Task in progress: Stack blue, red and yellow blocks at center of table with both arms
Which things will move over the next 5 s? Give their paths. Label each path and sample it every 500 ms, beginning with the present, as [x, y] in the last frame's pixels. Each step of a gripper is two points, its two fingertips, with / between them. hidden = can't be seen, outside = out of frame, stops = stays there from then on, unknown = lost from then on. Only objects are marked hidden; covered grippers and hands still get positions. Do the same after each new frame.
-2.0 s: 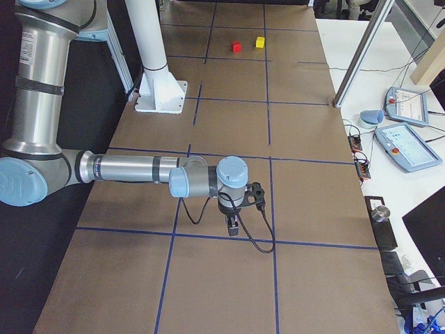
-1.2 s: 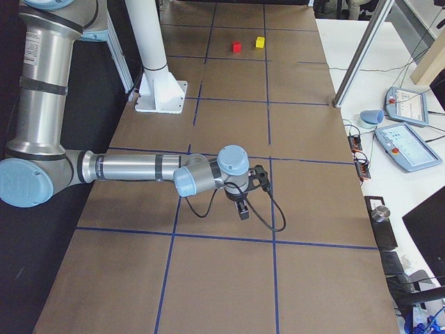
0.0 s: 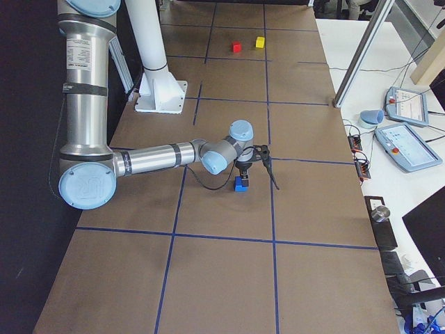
blue block: [241, 184] [241, 184] [243, 179] [247, 171] [249, 133] [249, 104] [245, 99] stops
robot's left gripper: outside/[233, 5] outside/[233, 5] outside/[233, 5] outside/[233, 5] outside/[234, 5] outside/[234, 5] outside/[234, 5] outside/[234, 5] outside/[234, 5] [237, 2]/[234, 7] [247, 1]/[243, 7]
robot's right gripper: [244, 168]/[245, 185] [239, 176]/[241, 192] [238, 182]/[239, 192] [244, 167]/[246, 176] [250, 127]/[252, 135] [247, 99]/[246, 106] [243, 94]/[242, 100] [243, 93]/[242, 102] [252, 85]/[251, 96] [268, 105]/[272, 118] [266, 152]/[276, 168]

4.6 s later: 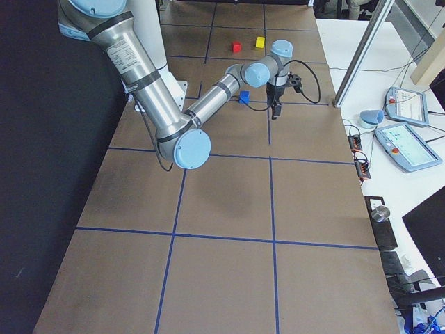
red block: [236, 47] [236, 47] [236, 47] [236, 47] [236, 47] [236, 47] [236, 47] [237, 48] [239, 52] [241, 57] [245, 66]
robot's left gripper: [237, 2]/[235, 8] [248, 1]/[244, 7] [252, 4]/[248, 9] [242, 14]/[243, 20] [234, 33]/[238, 39] [234, 40]/[238, 47] [235, 45]/[240, 51] [234, 49]/[237, 54] [231, 51]/[234, 55] [236, 57]/[238, 61] [244, 69]/[244, 74]
robot's right gripper: [270, 108]/[274, 121] [264, 158]/[274, 175] [232, 204]/[242, 226] [228, 208]/[237, 231] [228, 208]/[237, 231] [228, 208]/[237, 231] [228, 209]/[237, 231] [228, 209]/[236, 231] stops

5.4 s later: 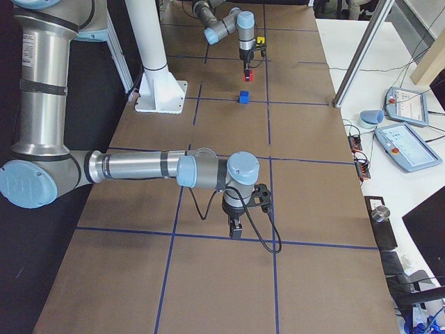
red block: [248, 76] [245, 83] [243, 90] stops
robot's left gripper: [247, 79]/[247, 84] [245, 88]/[245, 94] [241, 91]/[241, 97] [243, 90]/[242, 96] [246, 89]/[245, 95] [246, 91]/[246, 97] [246, 91]/[245, 97] [246, 91]/[245, 97] [247, 86]/[247, 94] [255, 62]/[254, 69] [257, 36]/[254, 42]

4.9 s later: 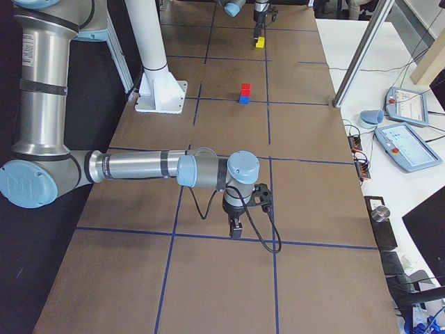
yellow block: [260, 42] [260, 42] [260, 42] [260, 42] [260, 43] [260, 43] [265, 42] [263, 49] [256, 62] [249, 75] [246, 81]
robot's left gripper: [258, 40]/[255, 46] [256, 34]/[253, 41] [256, 37]/[254, 43] [259, 38]/[257, 45] [260, 41]/[258, 48] [258, 44]/[256, 50] [261, 45]/[260, 50] [260, 53]/[259, 58] [248, 72]/[248, 78] [244, 81]/[244, 87] [244, 82]/[244, 88]

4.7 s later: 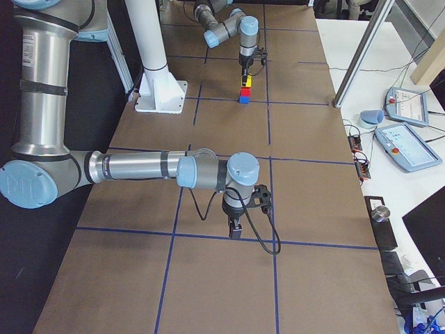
robot's left gripper: [244, 82]/[244, 88] [244, 83]/[244, 89] [244, 83]/[244, 89] [244, 83]/[244, 89] [246, 78]/[246, 88] [257, 65]/[256, 74] [268, 45]/[265, 53] [268, 25]/[263, 31] [255, 8]/[252, 14] [245, 6]/[243, 11] [244, 5]/[242, 11]

